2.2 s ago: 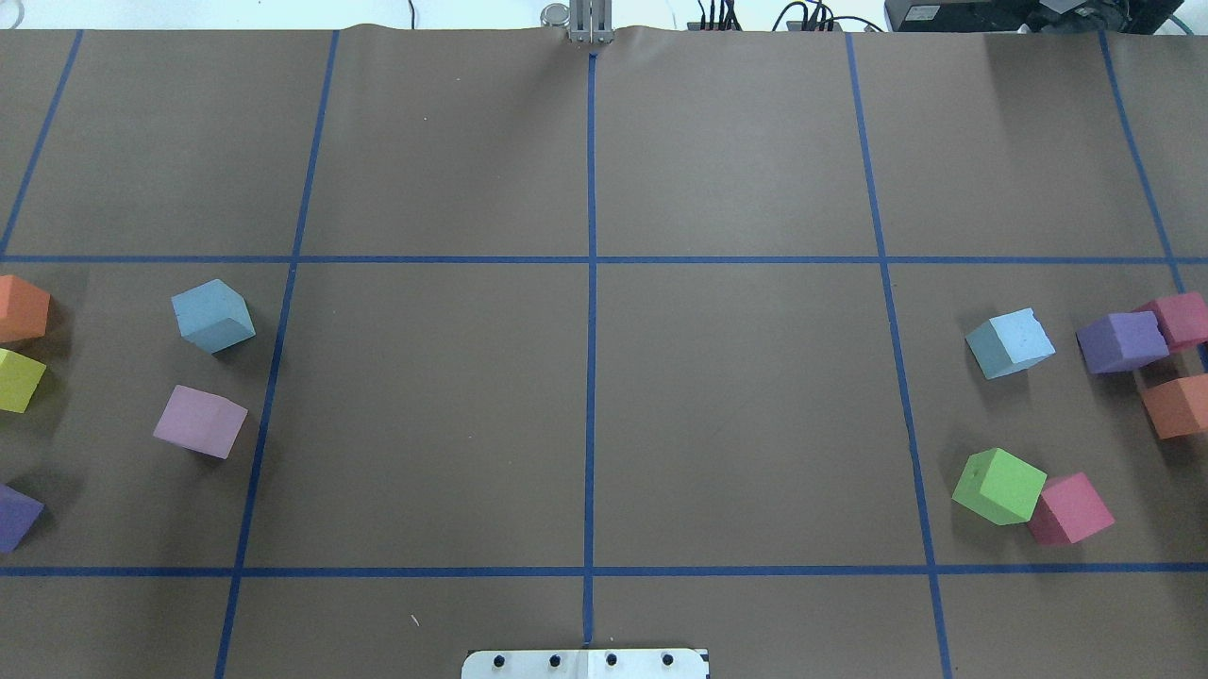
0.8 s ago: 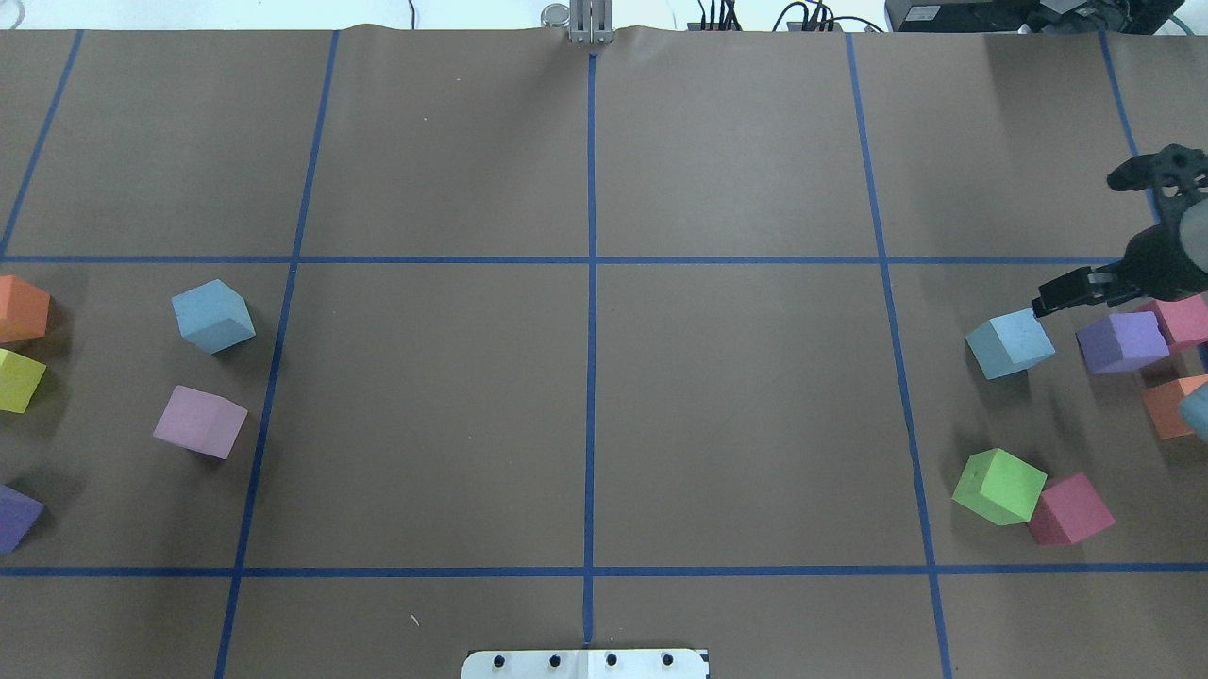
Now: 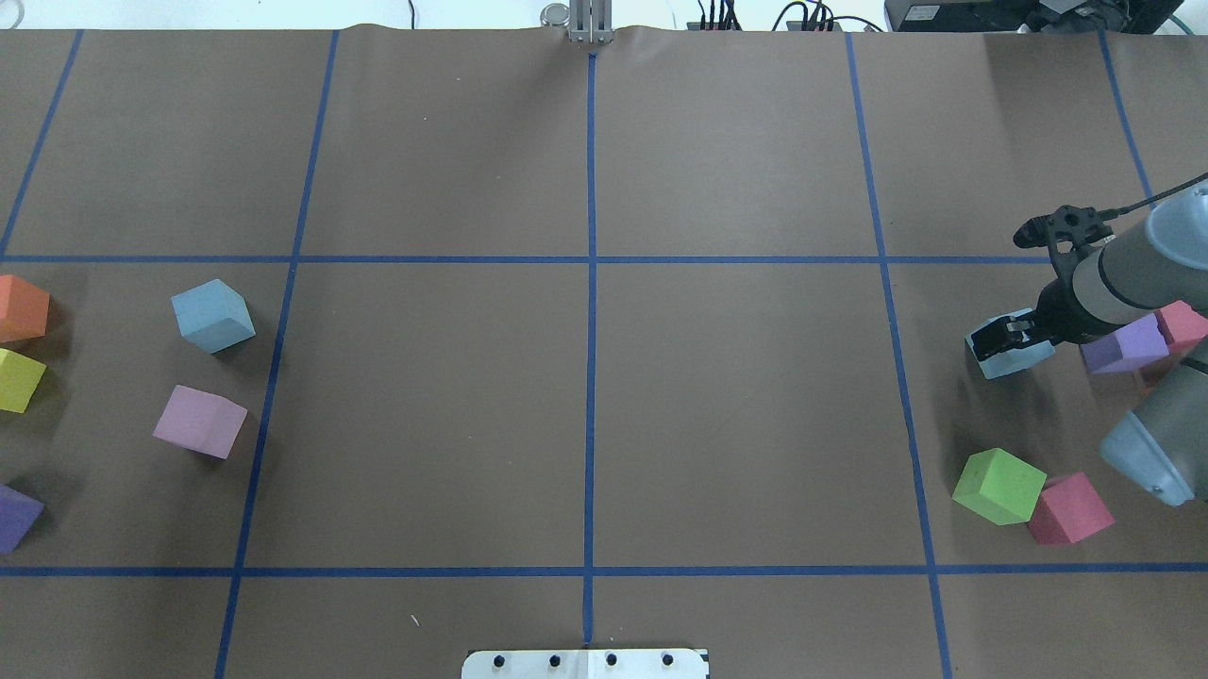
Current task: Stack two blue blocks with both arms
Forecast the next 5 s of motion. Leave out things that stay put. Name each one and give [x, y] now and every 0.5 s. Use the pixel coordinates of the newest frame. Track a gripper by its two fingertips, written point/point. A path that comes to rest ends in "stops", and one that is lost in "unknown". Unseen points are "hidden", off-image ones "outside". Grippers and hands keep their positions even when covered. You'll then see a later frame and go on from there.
light blue block: [1010, 343] [1005, 345] [900, 334] [787, 321] [692, 328] [615, 355] [586, 370] stops
robot's right gripper: [980, 352]/[1045, 339] [962, 357]/[1017, 343] [950, 345]/[988, 335] [815, 308]/[857, 304] [633, 325]/[675, 329] [573, 361]/[615, 366] [570, 377]/[612, 381] [555, 368]/[615, 373] [559, 310]/[636, 316] [717, 218]/[796, 211] [961, 175]/[1037, 151]

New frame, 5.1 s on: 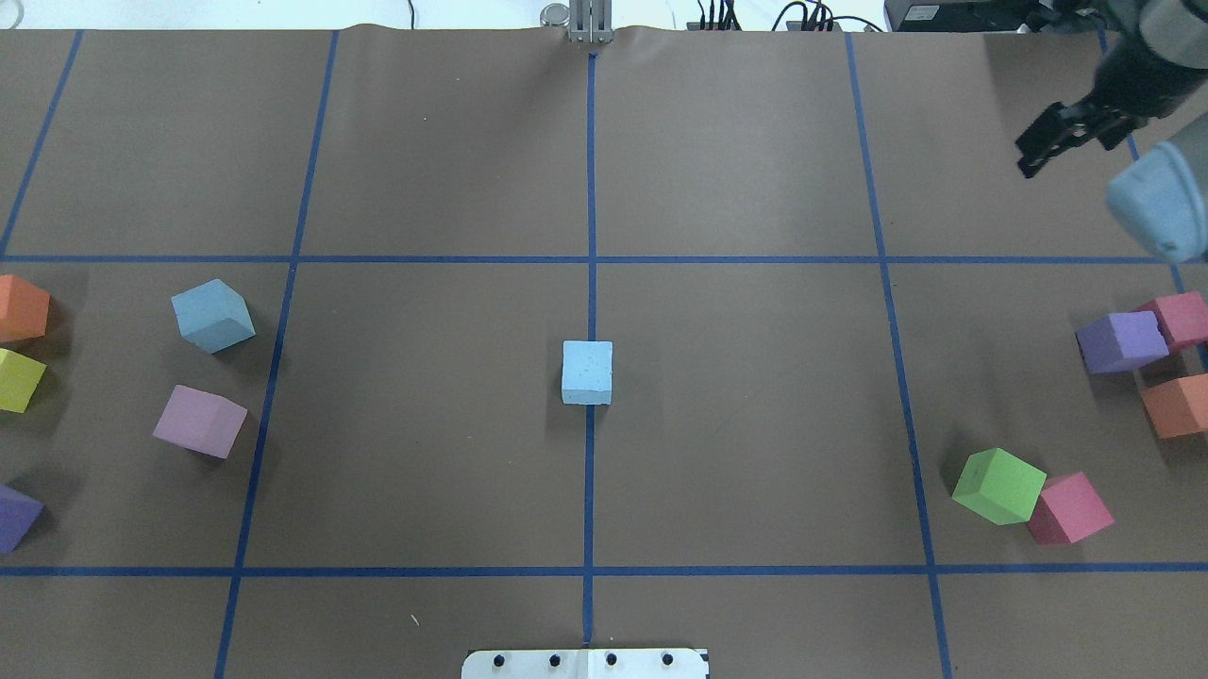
light blue block: [213, 315] [213, 315] [213, 315] [213, 315] [213, 315] [213, 315] [213, 315] [221, 312] [232, 308] [285, 291] [393, 280]
robot's left gripper: outside outside/[57, 199] [75, 255]/[152, 254] [140, 311]/[215, 312] [176, 316]/[249, 305] [179, 320]/[251, 305] [187, 320]/[255, 306] [201, 320]/[267, 307] [216, 324]/[263, 316] [267, 294]/[309, 287] [411, 284]/[457, 282]
robot's right gripper: [1025, 172]/[1100, 145] outside outside outside outside outside outside outside outside outside outside

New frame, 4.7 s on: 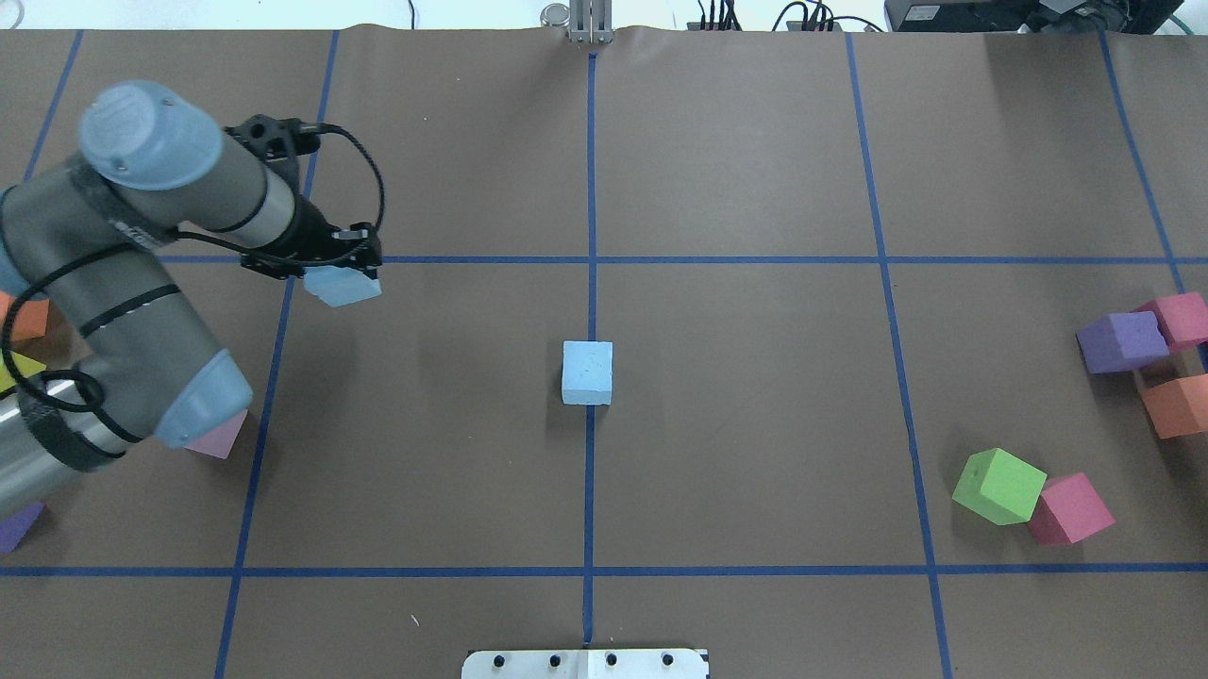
light blue block: [340, 274] [434, 286] [567, 319] [581, 348] stops
robot's left gripper: [324, 278]/[366, 272] [468, 301]/[515, 301] [549, 320]/[596, 324] [563, 351]/[608, 356] [565, 357]/[610, 363] [567, 358]/[612, 364] [563, 356]/[616, 366] [559, 343]/[633, 357] [480, 259]/[562, 264] [237, 188]/[312, 210] outside

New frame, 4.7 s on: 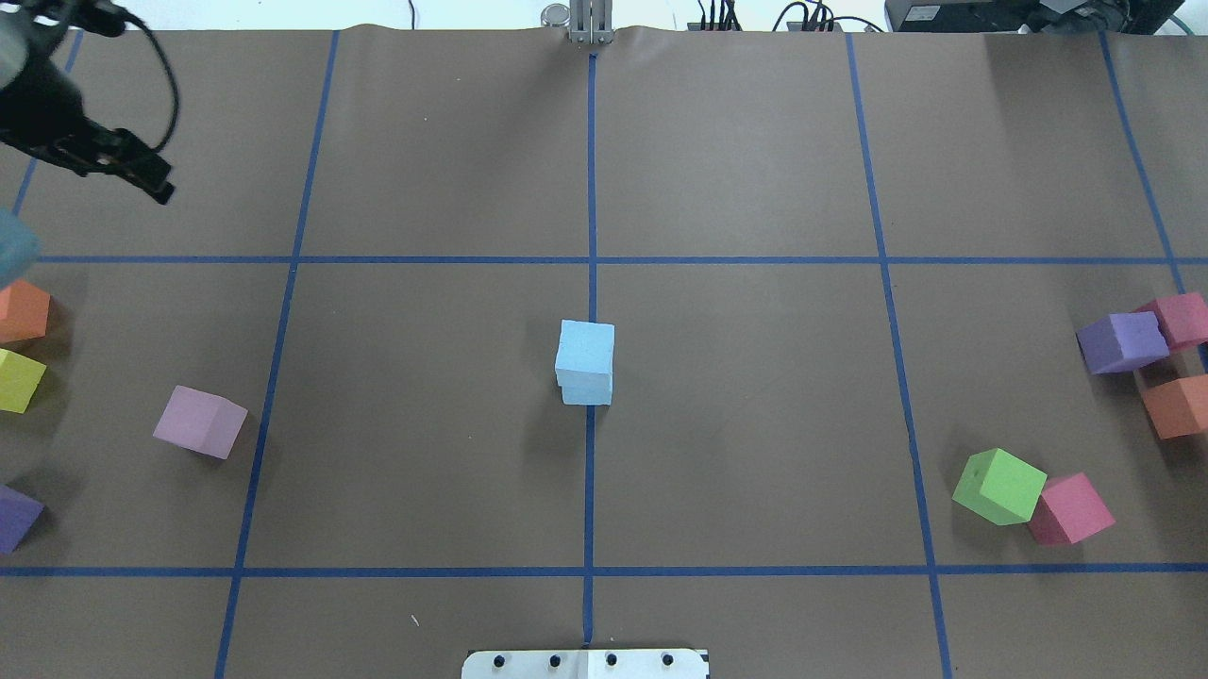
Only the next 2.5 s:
robot's left gripper: [103, 171]/[176, 197] outside outside outside outside outside

